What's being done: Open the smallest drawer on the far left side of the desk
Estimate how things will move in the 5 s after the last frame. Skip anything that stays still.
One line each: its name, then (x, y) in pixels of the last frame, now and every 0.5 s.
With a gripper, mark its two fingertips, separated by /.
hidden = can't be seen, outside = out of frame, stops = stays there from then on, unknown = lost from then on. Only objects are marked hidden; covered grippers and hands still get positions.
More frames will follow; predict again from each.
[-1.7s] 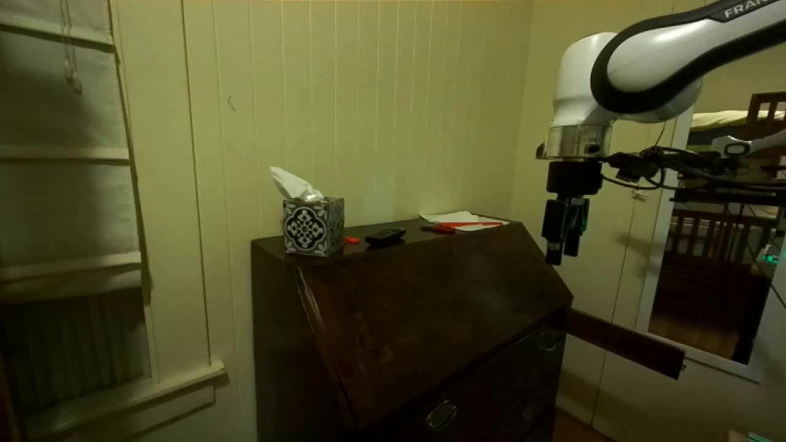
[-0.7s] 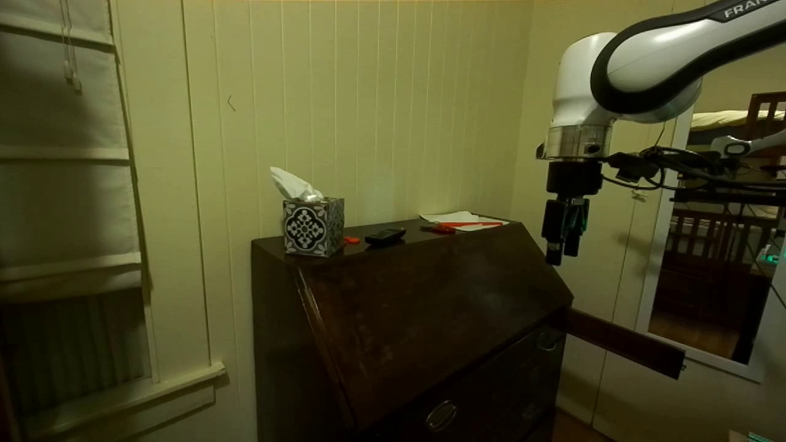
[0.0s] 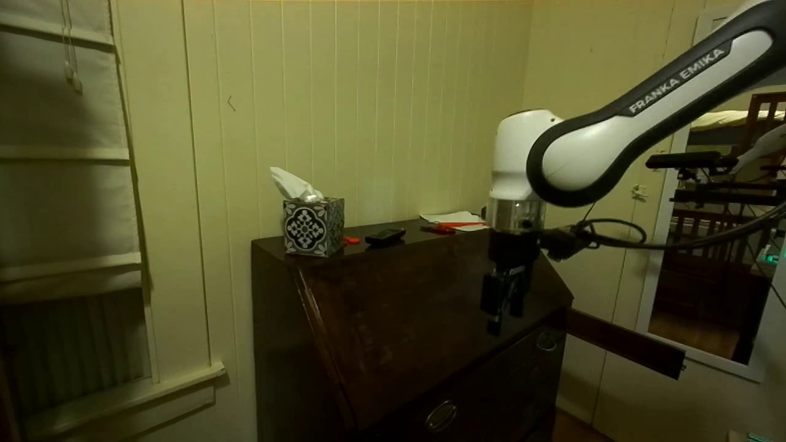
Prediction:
gripper: (517, 313)/(496, 329) (476, 386)/(449, 411) (465, 383)/(439, 407) (423, 397)/(393, 420) (405, 424)/outside outside (399, 433)/outside (397, 438)/outside (385, 437)/outside outside (375, 440)/outside

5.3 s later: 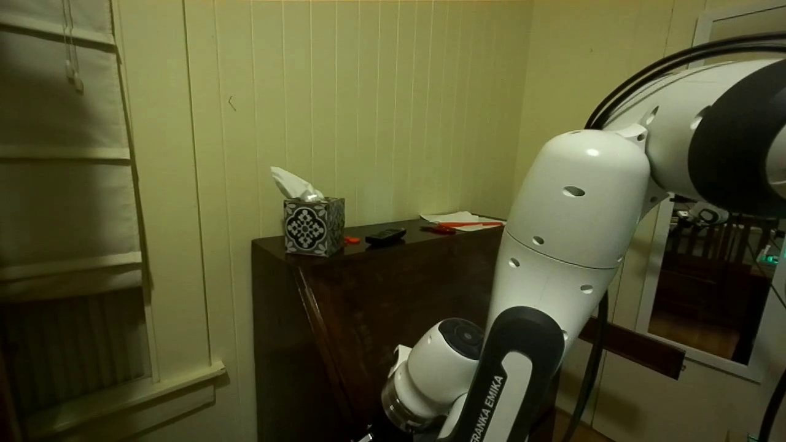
gripper: (374, 441)/outside outside outside outside outside outside outside outside stops

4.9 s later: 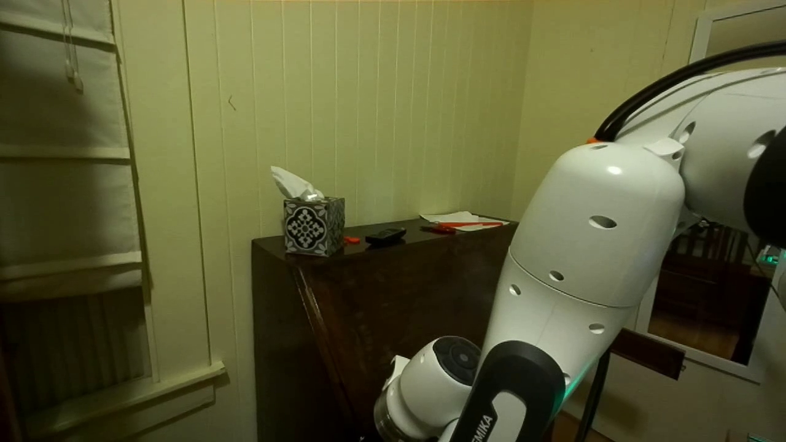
gripper: outside outside outside outside (377, 440)/outside (376, 441)/outside outside outside outside outside outside

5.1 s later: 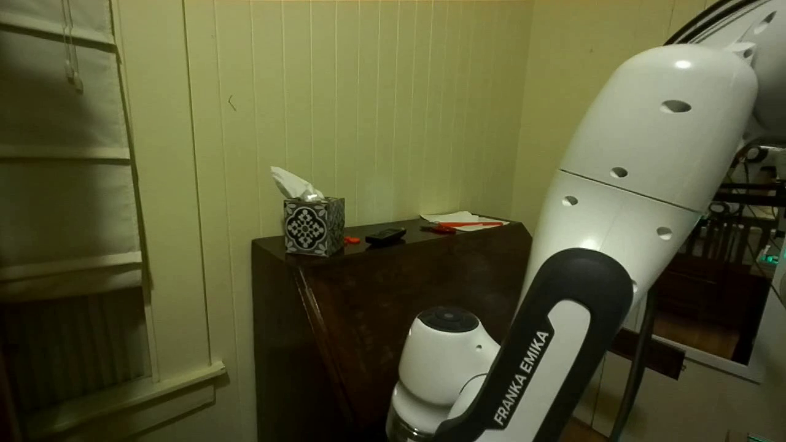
gripper: outside (401, 439)/outside (405, 427)/(359, 437) (410, 425)/(366, 439) (414, 422)/(374, 436) (408, 423)/(367, 437) (400, 430)/outside (394, 435)/outside outside outside outside

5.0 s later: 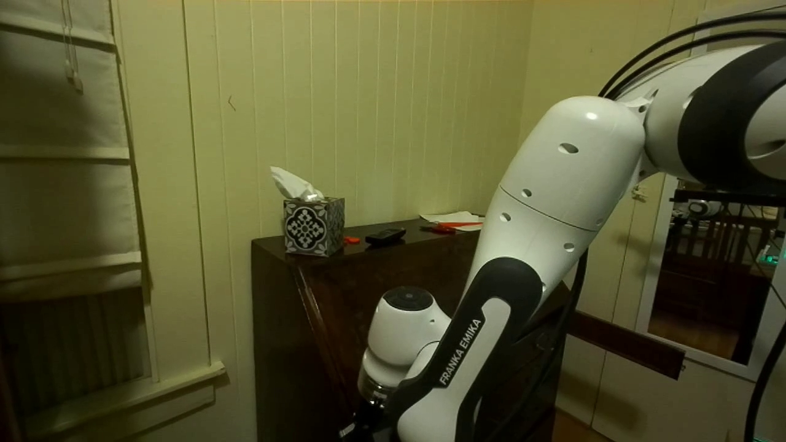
gripper: outside outside outside outside outside outside outside outside outside outside (438, 438)/outside

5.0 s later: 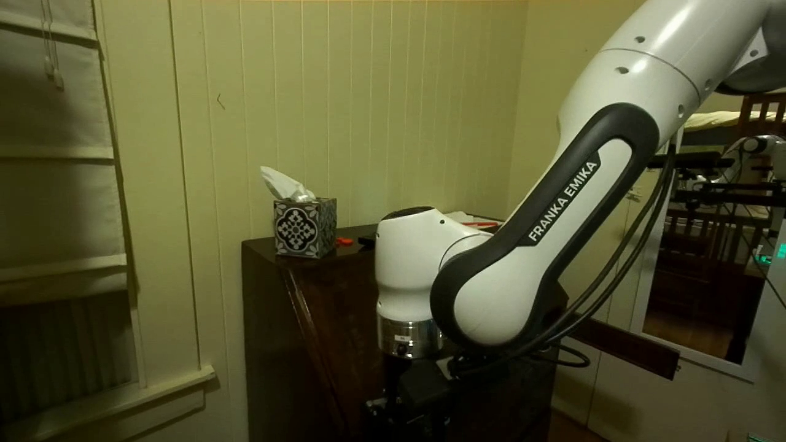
gripper: (438, 438)/outside (426, 430)/outside (417, 433)/outside outside outside outside outside outside outside outside outside

